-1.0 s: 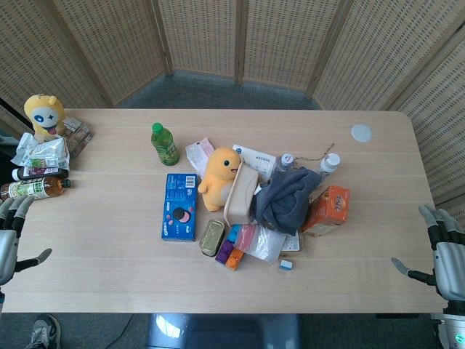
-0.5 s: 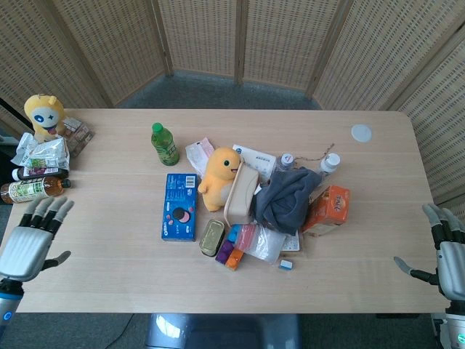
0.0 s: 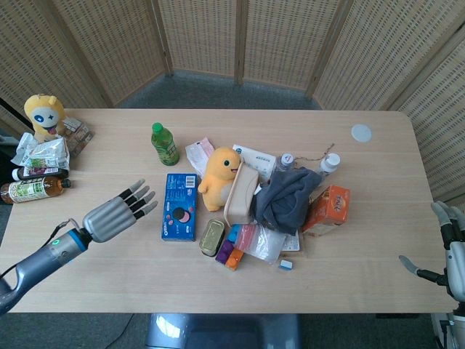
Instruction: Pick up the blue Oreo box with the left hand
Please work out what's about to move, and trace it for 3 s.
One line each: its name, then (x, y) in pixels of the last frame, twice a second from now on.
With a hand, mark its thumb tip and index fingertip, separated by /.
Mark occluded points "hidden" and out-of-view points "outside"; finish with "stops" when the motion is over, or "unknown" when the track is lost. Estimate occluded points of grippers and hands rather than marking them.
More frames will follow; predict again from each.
blue Oreo box: (179, 207) (179, 207) (182, 206) (183, 206) (181, 208) (180, 199) (173, 165)
orange plush toy: (219, 178) (219, 178) (219, 180) (218, 183) (215, 187) stops
left robot hand: (143, 212)/(157, 202) (179, 214)/(194, 201) (189, 224)/(208, 215) (185, 220)/(206, 219) (177, 213)/(201, 220) (165, 205)/(198, 212) (145, 179)/(194, 176)
right robot hand: (400, 257)/(432, 204) (403, 255)/(437, 203) (407, 254)/(444, 202) (408, 254)/(446, 202) (408, 254)/(446, 201) (407, 254)/(444, 202) (405, 255)/(441, 202)

